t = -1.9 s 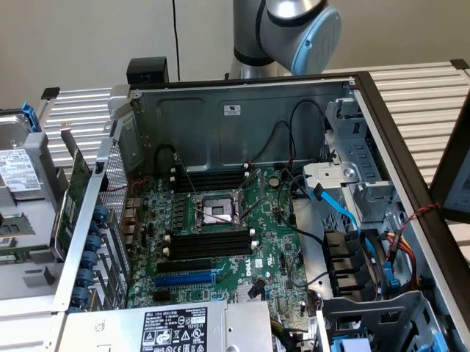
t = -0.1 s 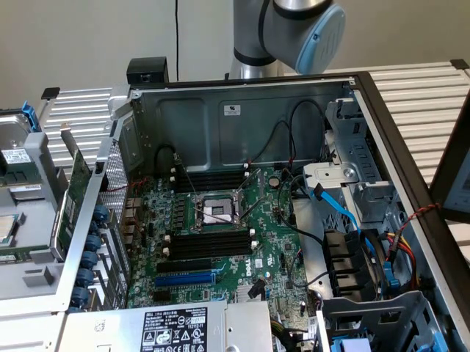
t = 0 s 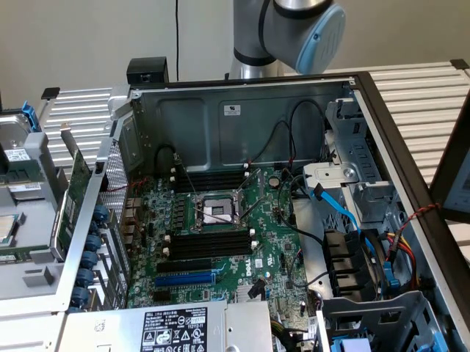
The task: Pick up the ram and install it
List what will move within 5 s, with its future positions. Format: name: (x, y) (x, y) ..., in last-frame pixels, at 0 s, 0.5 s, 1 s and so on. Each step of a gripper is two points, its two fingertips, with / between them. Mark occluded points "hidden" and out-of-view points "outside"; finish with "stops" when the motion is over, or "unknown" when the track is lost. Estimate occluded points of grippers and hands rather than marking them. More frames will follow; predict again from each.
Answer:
green RAM stick: (0, 176) (3, 171) (9, 161) (18, 146) (30, 136) (47, 133) (65, 131) (84, 131) (104, 132) (124, 134) (143, 136)
black robot gripper: (2, 173)/(2, 169) (12, 170)/(12, 167) (21, 161)/(21, 157) (29, 146)/(30, 142) (42, 136)/(43, 132) (59, 131)/(60, 128) (78, 130)/(79, 126) (98, 129)/(99, 126) (119, 130)/(119, 127) (138, 132)/(139, 129) (158, 134)/(159, 130)

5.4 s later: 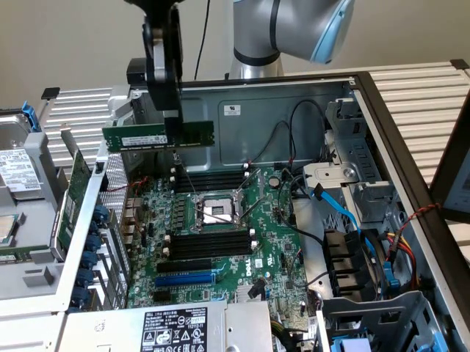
green RAM stick: (159, 136) (172, 130) (182, 126) (187, 122) (191, 119) (195, 118) (199, 119) (202, 124) (203, 127) stops
black robot gripper: (174, 135)/(175, 131) (188, 129)/(188, 125) (198, 124)/(198, 120) (202, 121)/(202, 117) (206, 117)/(206, 114) (209, 116)/(209, 112) (213, 118)/(213, 114) (215, 123)/(215, 119) (217, 127)/(217, 123) (217, 128)/(217, 125) (217, 131)/(217, 127)

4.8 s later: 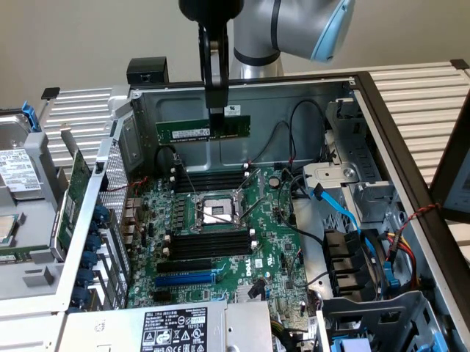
green RAM stick: (203, 129) (204, 133) (204, 137) (204, 141) (204, 145) (205, 151) (205, 159) (206, 168) (207, 175) (208, 181) (208, 188)
black robot gripper: (217, 129)/(217, 125) (217, 133)/(217, 129) (217, 137)/(217, 133) (217, 141)/(217, 137) (218, 145)/(218, 141) (218, 150)/(218, 147) (218, 158)/(218, 154) (219, 167)/(219, 164) (219, 174)/(219, 171) (220, 181)/(220, 178) (220, 187)/(220, 184)

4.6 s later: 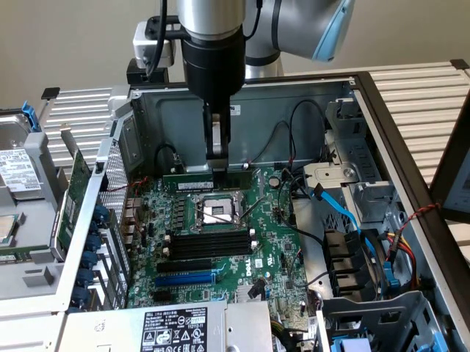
green RAM stick: (208, 183) (209, 189) (209, 195) (210, 199) (210, 202) (210, 206) (211, 209) (211, 213) (211, 216) (211, 219) (211, 222)
black robot gripper: (220, 183)/(220, 179) (220, 188)/(220, 185) (221, 194)/(221, 191) (221, 198)/(221, 194) (222, 201)/(222, 198) (222, 205)/(222, 201) (222, 208)/(222, 205) (223, 212)/(223, 208) (223, 215)/(223, 211) (223, 218)/(223, 214) (223, 220)/(223, 217)

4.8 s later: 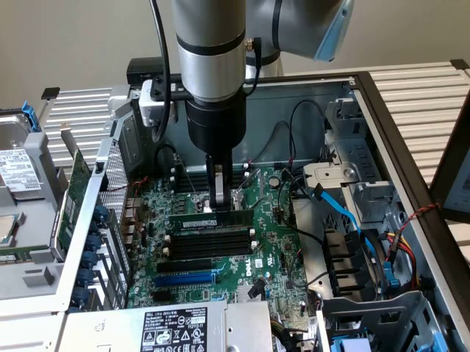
green RAM stick: (211, 221) (211, 222) (211, 223) (211, 225) (210, 226) (210, 228) (209, 229) (209, 231) stops
black robot gripper: (223, 220)/(223, 216) (223, 221)/(223, 217) (223, 222)/(223, 218) (222, 223)/(222, 220) (222, 225)/(222, 221) (222, 226)/(222, 223) (222, 228)/(222, 224) (221, 230)/(221, 226) stops

